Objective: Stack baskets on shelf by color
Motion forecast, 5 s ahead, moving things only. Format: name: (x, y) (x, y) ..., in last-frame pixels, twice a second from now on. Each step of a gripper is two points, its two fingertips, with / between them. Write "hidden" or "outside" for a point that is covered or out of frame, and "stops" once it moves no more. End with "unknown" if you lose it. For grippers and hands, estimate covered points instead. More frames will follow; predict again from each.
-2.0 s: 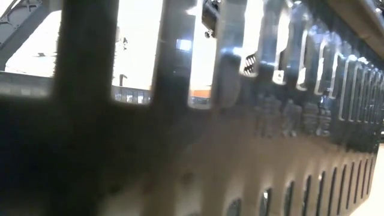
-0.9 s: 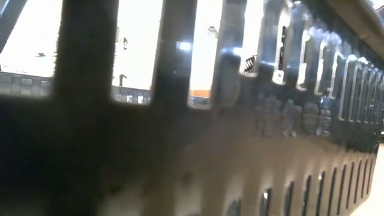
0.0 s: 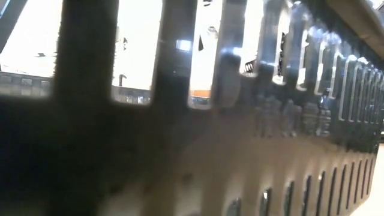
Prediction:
black slotted plastic basket: (243, 70) (238, 77) stops
left gripper: (203, 49)/(199, 51) (203, 50)/(199, 52) (191, 41)/(186, 43) (185, 35)/(179, 37) outside outside outside (180, 53)/(171, 54) outside outside outside
right gripper: (262, 61)/(258, 61) (265, 65)/(260, 65) (269, 56)/(264, 56) (270, 51)/(265, 51) (280, 52)/(275, 53) (280, 51)/(276, 52) (273, 46)/(268, 46) (274, 40)/(268, 39) outside outside outside

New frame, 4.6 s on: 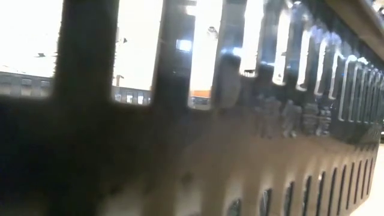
black slotted plastic basket: (180, 108) (180, 108) (180, 108) (141, 90) (193, 36) (252, 23) (253, 25) (239, 53) (237, 59) (236, 64) (236, 68)
left gripper: outside outside (102, 51)/(93, 60) (114, 33)/(105, 42) outside (241, 11)/(238, 12) (256, 6)/(252, 8) (242, 43)/(239, 44) (239, 50)/(235, 51) (236, 54)/(232, 54) (237, 55)/(233, 56)
right gripper: outside outside outside (310, 19)/(292, 9) (282, 16)/(274, 11) (304, 22)/(301, 19) (308, 25)/(307, 21) (305, 20)/(304, 18) (301, 25)/(300, 22) stops

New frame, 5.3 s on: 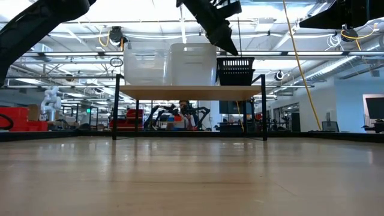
left gripper: (239, 55)/(234, 56) (238, 61)/(234, 61) (238, 59)/(235, 59) (240, 60)/(237, 61) (245, 53)/(241, 55) (254, 32)/(250, 34) (263, 10)/(258, 13) outside outside (237, 3)/(233, 5) (231, 26)/(227, 28)
right gripper: (300, 27)/(299, 24) (300, 27)/(299, 24) (300, 27)/(299, 24) (300, 27)/(299, 24) (309, 31)/(308, 27) (332, 40)/(330, 36) (354, 49)/(352, 44) outside outside outside outside

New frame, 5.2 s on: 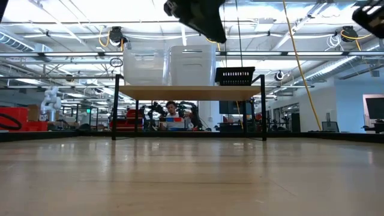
black slotted plastic basket: (372, 18) hidden hidden (354, 72) (323, 71) (285, 69) (247, 67) (239, 51) (238, 59) (238, 62) (238, 67)
left gripper: (226, 41)/(223, 43) (231, 41)/(228, 44) (229, 51)/(225, 54) (197, 47)/(194, 49) (180, 41)/(177, 43) (168, 36)/(165, 38) (156, 31)/(153, 33) stops
right gripper: outside outside outside (377, 39)/(372, 35) (342, 45)/(337, 42) (298, 52)/(294, 50) (254, 60)/(251, 59) (245, 46)/(241, 45) (242, 55)/(239, 53) (243, 56)/(240, 56) (241, 49)/(239, 47)

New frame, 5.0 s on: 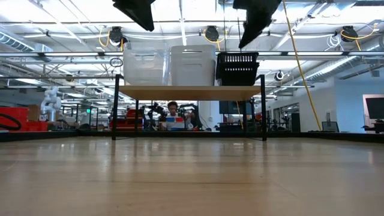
left gripper: (154, 29)/(151, 31) (155, 29)/(152, 31) (156, 32)/(153, 34) (202, 46)/(199, 50) (133, 46)/(131, 50) (104, 54)/(103, 59) (96, 60)/(94, 64) (91, 58)/(90, 62) stops
right gripper: (241, 49)/(239, 47) (241, 61)/(238, 59) (257, 15)/(254, 13) (288, 41)/(276, 7) (313, 35)/(303, 5) (319, 53)/(309, 21) (317, 60)/(310, 27) (315, 62)/(311, 25) (315, 65)/(309, 31) stops

